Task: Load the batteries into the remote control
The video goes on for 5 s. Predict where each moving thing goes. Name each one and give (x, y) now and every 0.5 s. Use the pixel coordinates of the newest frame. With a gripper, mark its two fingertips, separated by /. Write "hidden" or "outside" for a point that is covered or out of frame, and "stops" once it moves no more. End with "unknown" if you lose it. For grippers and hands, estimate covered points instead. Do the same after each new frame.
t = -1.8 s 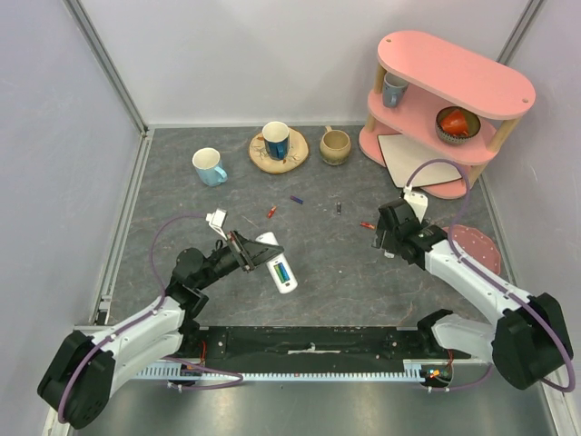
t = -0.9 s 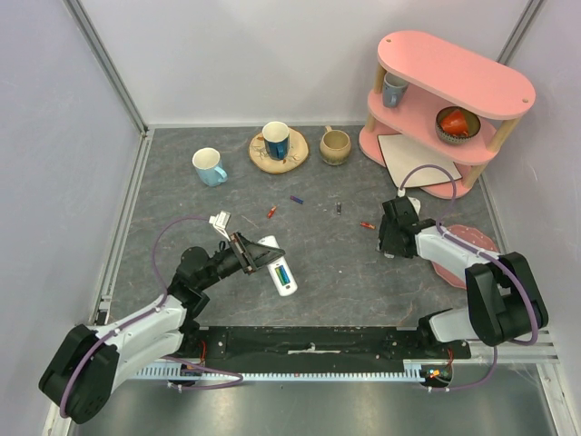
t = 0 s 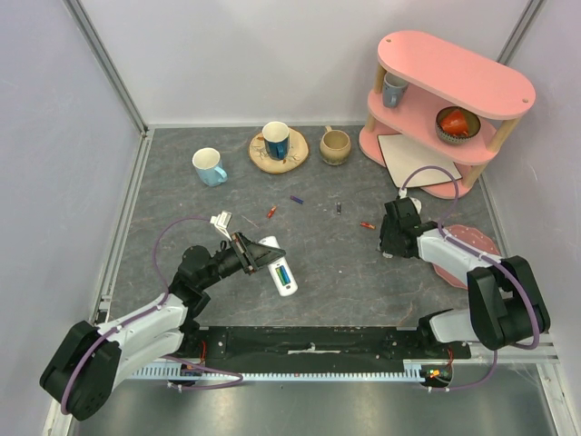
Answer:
white remote control: (278, 265) (278, 265) (278, 265) (278, 265) (278, 265) (278, 265) (278, 265) (279, 263) (281, 257) stops
white battery cover: (388, 249) (387, 249) (375, 251) (363, 252) (358, 253) (358, 253) (359, 253) (350, 250) (317, 248) (295, 257) (289, 261)
robot's left gripper: (283, 252)/(284, 251) (283, 252)/(285, 251) (283, 252)/(285, 251) (284, 253)/(285, 251) (284, 253)/(285, 251) (284, 252)/(285, 251) (284, 252)/(285, 251) (283, 251)/(284, 249) (286, 242)/(287, 241) stops
robot's right gripper: (380, 249)/(393, 252) (379, 250)/(392, 253) (380, 251)/(389, 253) (354, 257)/(364, 257) (348, 257)/(364, 257) (352, 257)/(364, 257) (355, 257)/(362, 257) (350, 254)/(357, 253) (318, 256)/(325, 253) (298, 265)/(305, 261) (293, 266)/(299, 262)

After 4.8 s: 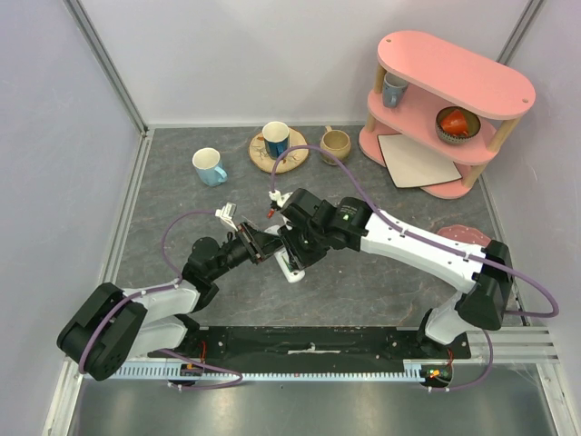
robot's right gripper: (293, 267)/(299, 263) (293, 268)/(299, 264) (292, 268)/(298, 263) (292, 268)/(298, 264) (292, 267)/(298, 263) (292, 267)/(299, 262) (290, 268)/(303, 259) (288, 267)/(306, 255) (281, 254)/(302, 242) (302, 267)/(322, 256) (293, 269)/(307, 260)

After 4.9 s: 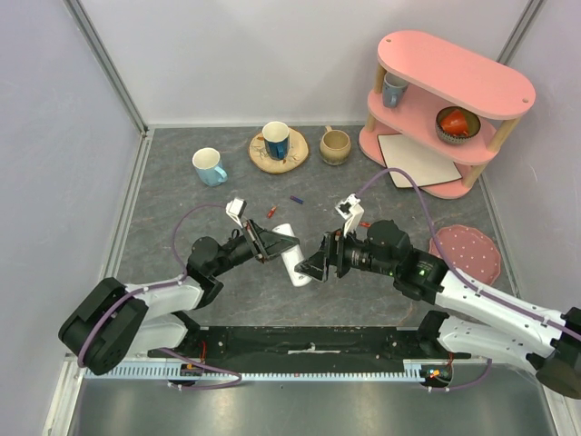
white remote control: (291, 255) (291, 253) (290, 253) (292, 255) (292, 255) (292, 255) (295, 256) (310, 255) (362, 227) (384, 230) (389, 230)
white battery cover: (295, 264) (294, 263) (294, 263) (295, 265) (296, 265) (296, 265) (299, 266) (315, 265) hidden hidden hidden
robot's left gripper: (299, 241)/(298, 239) (299, 238)/(298, 237) (299, 239)/(298, 238) (299, 240)/(299, 239) (299, 241)/(299, 240) (299, 241)/(299, 240) (300, 241)/(300, 240) (296, 238)/(296, 234) (269, 238)/(275, 234) (268, 247)/(274, 244) (266, 249)/(272, 246)
robot's right gripper: (296, 268)/(311, 258) (292, 271)/(305, 264) (293, 270)/(300, 265) (292, 268)/(302, 263) (291, 266)/(298, 262) (289, 266)/(292, 264) (291, 268)/(294, 266) (305, 272)/(309, 269) (370, 230)/(377, 228) (399, 239)/(405, 237) (393, 240)/(399, 239)

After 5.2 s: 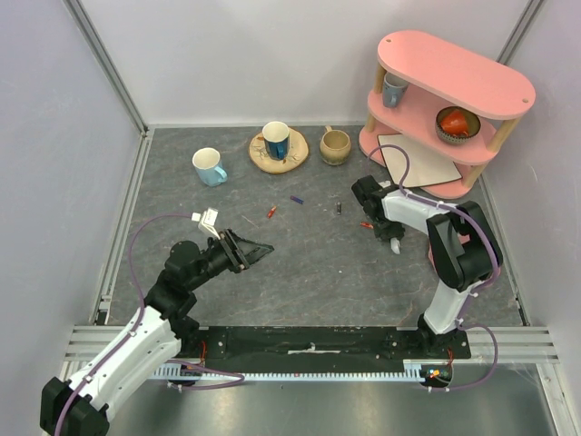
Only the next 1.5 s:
robot's right gripper: (392, 240)/(398, 239) (381, 243)/(397, 240) (366, 221)/(388, 220) (347, 239)/(374, 233)

